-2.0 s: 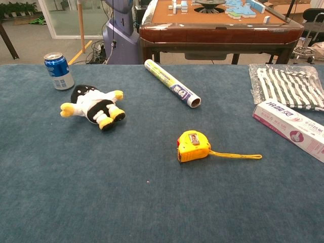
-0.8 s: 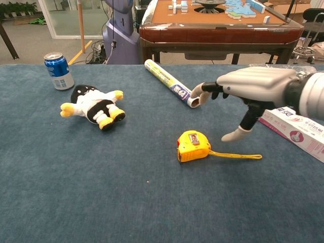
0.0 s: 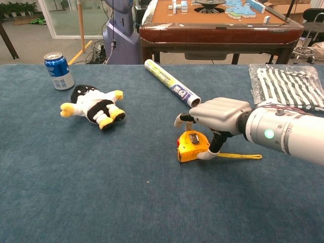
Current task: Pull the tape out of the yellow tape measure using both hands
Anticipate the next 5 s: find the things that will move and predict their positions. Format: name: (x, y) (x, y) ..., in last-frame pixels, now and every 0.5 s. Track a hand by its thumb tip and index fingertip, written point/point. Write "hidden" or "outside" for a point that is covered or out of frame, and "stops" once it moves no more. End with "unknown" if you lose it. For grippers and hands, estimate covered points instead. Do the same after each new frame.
yellow tape measure: (194, 146) (194, 146) (191, 145) (175, 103) (142, 84) (123, 87) (109, 90) (103, 90) (103, 91) (100, 93) (96, 97)
left robot hand: outside outside outside outside (42, 95)/(53, 51) (65, 93)/(73, 48) (78, 93)/(83, 50) (82, 92)/(87, 50) (80, 97)/(87, 53) (85, 97)/(91, 53) (86, 99)/(92, 55)
right robot hand: (198, 156)/(176, 126) (197, 155)/(180, 133) (194, 155)/(179, 133) (178, 114)/(166, 90) (143, 94)/(137, 68) (123, 97)/(120, 71) (107, 100)/(108, 75) (101, 100)/(103, 74) (100, 101)/(103, 75) (96, 102)/(99, 77) (92, 106)/(95, 81)

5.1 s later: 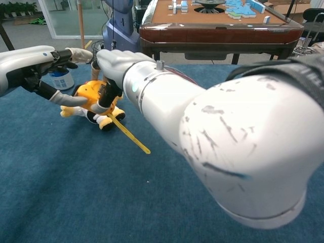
yellow tape measure: (95, 97) (98, 98) (99, 99) (102, 97) (103, 97) (104, 96) (106, 97) (112, 97) (126, 96) (161, 98) (206, 103)
left robot hand: (87, 100)/(92, 56) (83, 100)/(87, 57) (76, 98)/(79, 57) (69, 96)/(75, 78) (69, 94)/(70, 87) (69, 93)/(67, 90) (67, 92)/(66, 89) (61, 87)/(60, 85) (49, 82)/(49, 79) (28, 76)/(28, 73) (13, 78)/(13, 75)
right robot hand: (92, 107)/(94, 82) (94, 107)/(96, 82) (97, 108)/(98, 84) (100, 106)/(101, 83) (100, 106)/(102, 82) (101, 105)/(103, 82) (102, 106)/(104, 83) (109, 106)/(110, 82) (125, 104)/(123, 81) (162, 106)/(155, 83) (208, 112)/(195, 88)

